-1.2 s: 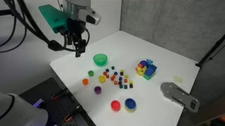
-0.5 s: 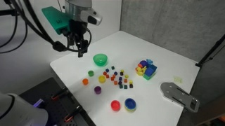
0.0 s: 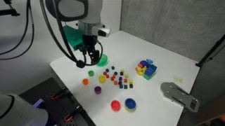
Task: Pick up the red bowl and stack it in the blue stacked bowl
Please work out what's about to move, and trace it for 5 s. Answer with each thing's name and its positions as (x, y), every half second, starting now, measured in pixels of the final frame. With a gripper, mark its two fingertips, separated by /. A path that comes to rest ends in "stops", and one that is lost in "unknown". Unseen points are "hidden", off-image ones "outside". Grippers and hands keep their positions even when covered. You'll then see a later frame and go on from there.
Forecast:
red bowl: (116, 105) (116, 105) (116, 105) (116, 105) (116, 105) (116, 105) (116, 105) (116, 105) (116, 105) (118, 102) (122, 97)
gripper: (92, 65)/(84, 55) (103, 78)/(96, 69) (109, 88)/(102, 79) (113, 97)/(107, 88) (115, 103)/(109, 93) (113, 103)/(107, 93) (114, 102)/(108, 93) (116, 103)/(111, 95) (114, 102)/(112, 99) (116, 100)/(115, 99) (120, 94)/(119, 93)

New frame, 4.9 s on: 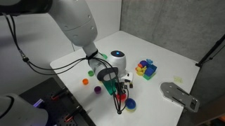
red bowl: (121, 97) (127, 96) (130, 97) (131, 100) (131, 103) (127, 103) (121, 101) (118, 100) stops
blue and yellow stacked bowls: (130, 105) (130, 105) (130, 105) (131, 105) (131, 105) (127, 104) (121, 102) (118, 101) stops
gripper: (119, 94)/(118, 93) (125, 92)/(124, 91) (129, 95)/(128, 94) (130, 98)/(129, 97) (129, 100)/(128, 99) (125, 100)/(124, 99) (118, 97)/(118, 96) (116, 97)/(114, 93) (117, 95)/(112, 87) (116, 87)/(109, 78) (111, 76)/(102, 67)

